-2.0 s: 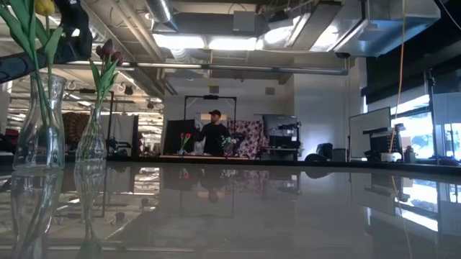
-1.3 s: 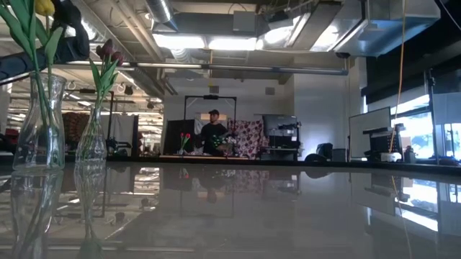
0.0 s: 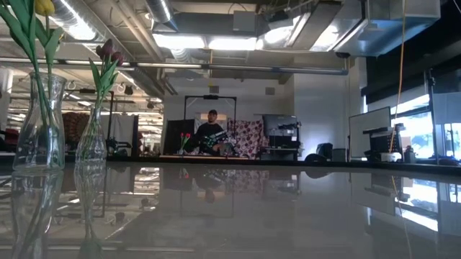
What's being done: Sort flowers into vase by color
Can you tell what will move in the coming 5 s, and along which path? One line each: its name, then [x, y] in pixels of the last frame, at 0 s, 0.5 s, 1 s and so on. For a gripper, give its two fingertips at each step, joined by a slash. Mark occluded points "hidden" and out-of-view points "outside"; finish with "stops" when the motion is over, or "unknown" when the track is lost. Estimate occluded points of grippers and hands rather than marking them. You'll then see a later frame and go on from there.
yellow tulip with green stem: [50, 65] [50, 65] [50, 65] [50, 65] [50, 65] [50, 65] [53, 65] [58, 65] [64, 65] stops
robot's left gripper: outside outside outside [79, 16]/[79, 16] [76, 32]/[76, 32] [73, 51]/[73, 51] [80, 56]/[80, 56] [82, 75]/[82, 75] [82, 82]/[82, 82] [83, 83]/[83, 83] [90, 89]/[90, 89]

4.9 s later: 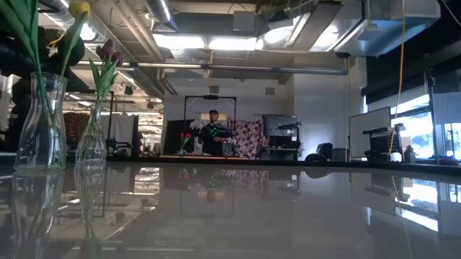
robot's right gripper: outside outside outside outside [325, 72]/[325, 72] [353, 67]/[352, 67] [372, 91]/[371, 91] [378, 97]/[378, 97] stops

